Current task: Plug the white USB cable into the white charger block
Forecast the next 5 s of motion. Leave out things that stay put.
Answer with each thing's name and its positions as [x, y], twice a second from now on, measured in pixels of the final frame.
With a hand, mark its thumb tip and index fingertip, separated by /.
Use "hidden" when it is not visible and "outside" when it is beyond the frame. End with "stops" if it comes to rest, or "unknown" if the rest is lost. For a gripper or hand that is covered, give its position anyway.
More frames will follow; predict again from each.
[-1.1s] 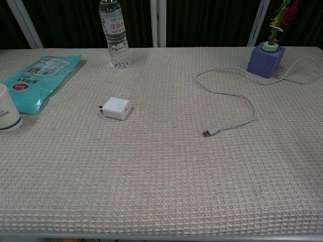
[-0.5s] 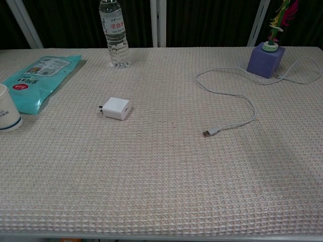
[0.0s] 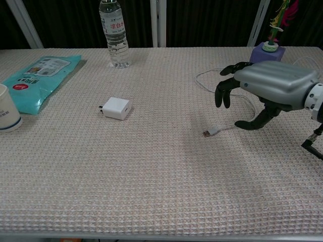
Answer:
white charger block: [117, 108] [117, 108] [117, 108] [117, 108] [117, 108] [117, 108] [117, 108] [117, 108] [117, 108] [117, 108] [114, 97]
white USB cable: [251, 91] [251, 91] [251, 91] [251, 91] [251, 91] [253, 86] [259, 73] [262, 72] [263, 73] [264, 74] [261, 75]
left robot hand: outside outside outside outside outside outside [61, 102]/[83, 74] [96, 114]/[111, 91] [105, 116]/[116, 96] [108, 115]/[116, 97] [107, 104]/[107, 91]
right robot hand: [236, 124]/[218, 106] [220, 137]/[208, 127] [219, 136]/[209, 129] [217, 135]/[210, 130] [216, 134]/[210, 129] [227, 114]/[221, 107] [256, 68]/[249, 60] [267, 60]/[261, 52] [270, 62]/[265, 54] [273, 64]/[268, 56] [263, 65]/[257, 57]

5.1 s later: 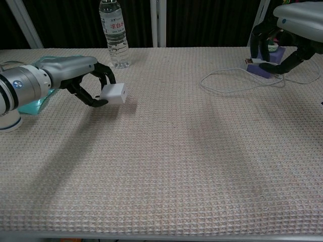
white charger block: [114, 94] [106, 72] [115, 65] [119, 66] [122, 68] [120, 69] [120, 72] [118, 73] [117, 75] [118, 97] [119, 101]
white USB cable: [260, 76] [245, 77] [233, 77] [228, 77] [226, 78] [225, 78] [224, 79] [223, 79] [222, 79] [221, 86] [222, 88]
left robot hand: [107, 102]/[104, 89] [101, 80]/[94, 71] [110, 73]/[102, 65] [115, 74]/[106, 65] [118, 76]/[109, 67] [118, 76]/[108, 68] [118, 79]/[107, 72] [116, 81]/[106, 74] [115, 83]/[104, 75] [92, 99]/[97, 78] outside
right robot hand: [260, 66]/[254, 57] [199, 73]/[194, 65] [162, 69]/[160, 62] [152, 69]/[149, 62] [146, 70]/[143, 63] [143, 72]/[141, 65] [139, 74]/[137, 67] [145, 82]/[142, 62] [154, 92]/[148, 56] [211, 79]/[203, 41] outside

